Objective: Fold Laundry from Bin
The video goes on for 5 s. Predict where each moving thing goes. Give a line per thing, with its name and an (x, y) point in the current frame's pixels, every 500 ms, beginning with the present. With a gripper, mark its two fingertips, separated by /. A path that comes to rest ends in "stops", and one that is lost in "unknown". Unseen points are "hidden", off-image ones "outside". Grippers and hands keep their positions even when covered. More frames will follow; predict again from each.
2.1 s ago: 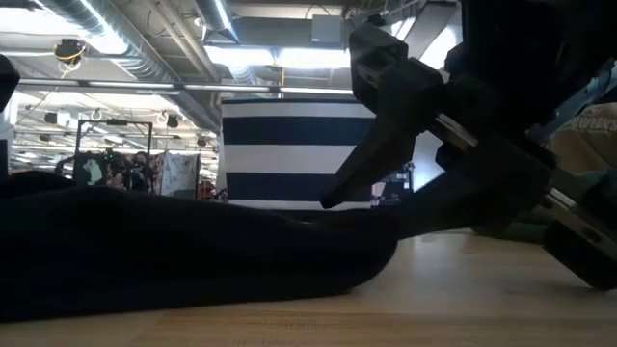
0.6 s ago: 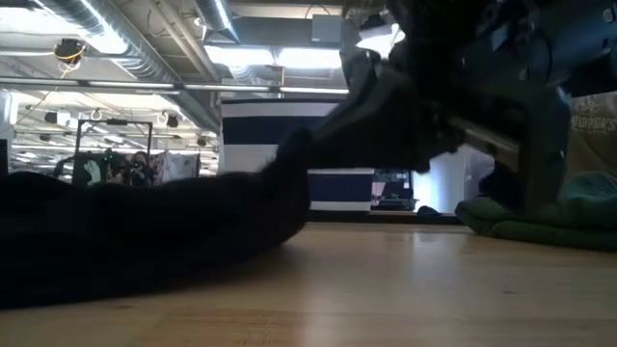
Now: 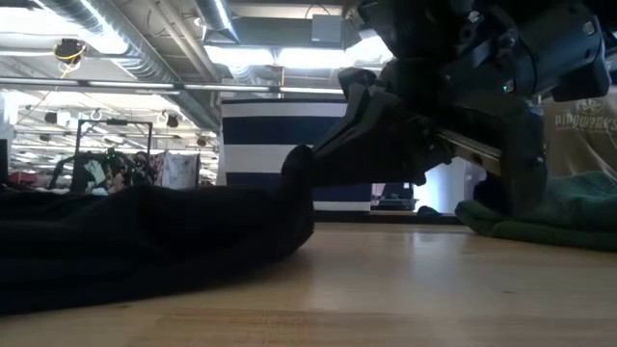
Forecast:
black garment: (149, 239) (149, 239) (149, 238) (149, 238) (150, 243) (159, 245) (175, 243) stops
robot's right gripper: (289, 166)/(289, 166) (287, 167)/(287, 167) (280, 171)/(280, 171) (281, 173)/(281, 173) (291, 189)/(291, 189) (346, 243)/(340, 238) (377, 268)/(326, 220) (384, 258)/(322, 205) (307, 245)/(301, 238) (357, 268)/(301, 208) (416, 281)/(347, 221)

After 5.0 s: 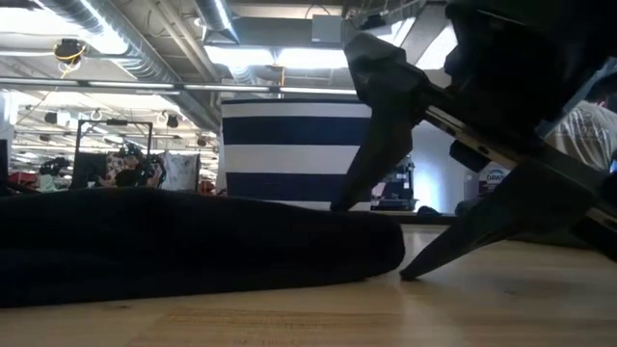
black garment: (178, 247) (177, 246) (169, 245) (165, 245) (159, 243) (159, 222) (160, 158) (142, 154) (144, 151) (181, 138) (198, 133)
robot's right gripper: (416, 281)/(347, 221) (389, 274)/(326, 216) (349, 249)/(298, 193) (352, 243)/(322, 213) (323, 207)/(298, 178) (290, 137)/(289, 136) (259, 68)/(259, 68) (243, 82)/(243, 81) (252, 98)/(252, 98) (339, 27)/(338, 27) outside

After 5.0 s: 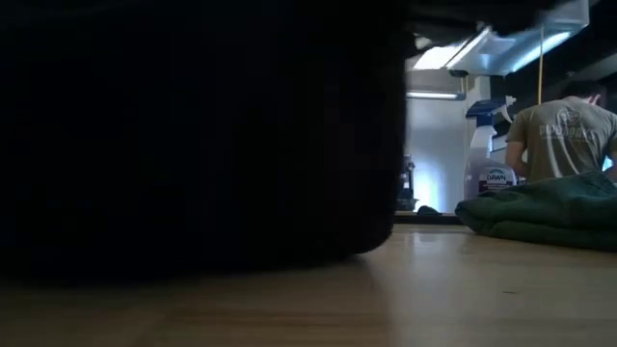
black garment: (198, 133) (174, 125) (158, 135) (164, 146) (170, 168) (162, 196) (156, 205) stops
robot's left gripper: outside outside (13, 70)/(12, 69) (69, 72)/(69, 72) (85, 133)/(85, 133) (81, 194)/(82, 194) (85, 200)/(87, 199) (101, 179)/(107, 176) (121, 145)/(129, 144) (167, 113)/(169, 112) (164, 146)/(155, 148)
robot's right gripper: outside outside (280, 69)/(280, 69) (302, 93)/(302, 93) (311, 126)/(311, 126) (293, 168)/(294, 168) (286, 198)/(286, 198) (282, 199)/(292, 198) (285, 194)/(296, 191) (291, 156)/(302, 154) (293, 144)/(302, 142)

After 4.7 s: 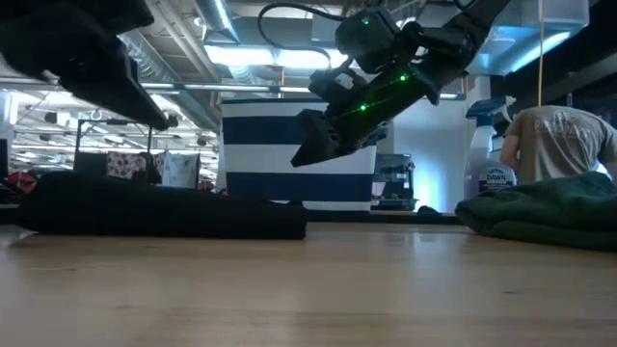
black garment: (157, 209) (157, 209) (157, 209) (158, 209) (163, 209) (170, 208) (178, 206) (196, 196) (221, 187) (236, 178) (231, 182)
robot's left gripper: (167, 127)/(164, 127) (182, 147)/(168, 153) (195, 163)/(165, 182) (194, 192)/(170, 221) (190, 202)/(170, 236) (187, 218)/(181, 230) (187, 219)/(185, 222) (218, 185)/(217, 187) (244, 164)/(243, 165) (256, 149)/(255, 150) (243, 152)/(237, 155)
robot's right gripper: (291, 155)/(301, 154) (293, 135)/(302, 133) (293, 133)/(302, 131) (289, 124)/(298, 121) (294, 130)/(302, 127) (294, 130)/(302, 127) (301, 114)/(307, 110) (287, 125)/(285, 117) (281, 168)/(291, 139) (293, 177)/(299, 158) (291, 176)/(292, 173)

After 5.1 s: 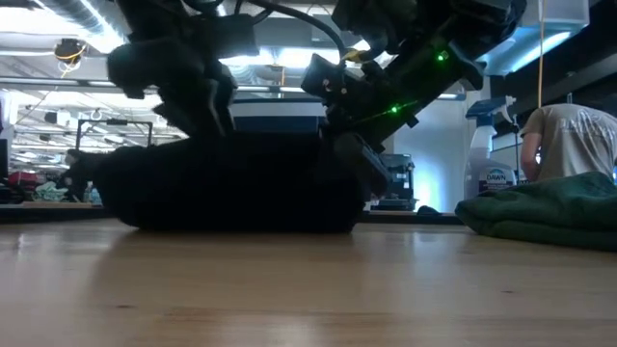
black garment: (229, 183) (229, 183) (231, 184) (231, 185) (231, 185) (231, 185) (233, 184) (241, 181) (260, 167) (301, 133) (366, 89)
robot's left gripper: (236, 154)/(225, 159) (197, 152)/(180, 163) (150, 144)/(124, 163) (114, 169)/(68, 197) (198, 143)/(197, 152) (237, 156)/(246, 169) (203, 179)/(207, 213) (169, 187)/(170, 222) (167, 199)/(167, 203) (211, 113)/(211, 116) (298, 50)/(298, 51)
robot's right gripper: (291, 174)/(291, 172) (279, 151)/(279, 150) (284, 159)/(284, 158) (284, 159)/(284, 158) (284, 159)/(284, 158) (284, 159)/(284, 159) (285, 161)/(285, 160) (284, 163)/(285, 162) (299, 167)/(299, 166) (334, 87)/(334, 87) (406, 10)/(405, 11)

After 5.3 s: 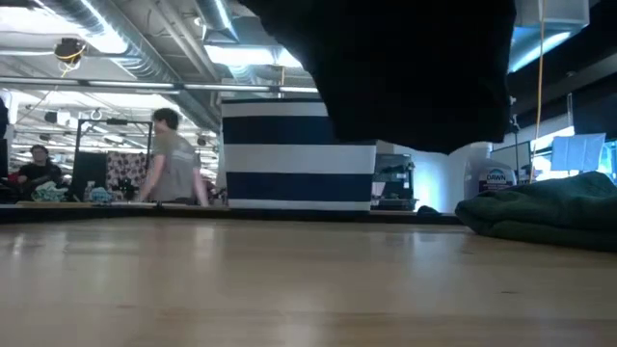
black garment: (405, 63) (448, 89) (488, 83) (498, 96) (516, 118) (523, 133) (532, 145) (542, 158) (550, 182) stops
robot's left gripper: (324, 48)/(325, 49) (354, 73)/(355, 74) (392, 63)/(393, 64) (393, 63)/(394, 64) (410, 61)/(410, 62) (412, 70)/(412, 70) (431, 98)/(432, 99) (437, 77)/(444, 85) (431, 87)/(440, 98) (442, 97)/(447, 112) (431, 124)/(431, 137)
robot's right gripper: outside (472, 30)/(472, 30) (514, 21)/(514, 22) outside/(502, 2) (546, 17)/(545, 19) (547, 15)/(547, 19) (601, 73)/(602, 75) outside outside outside outside

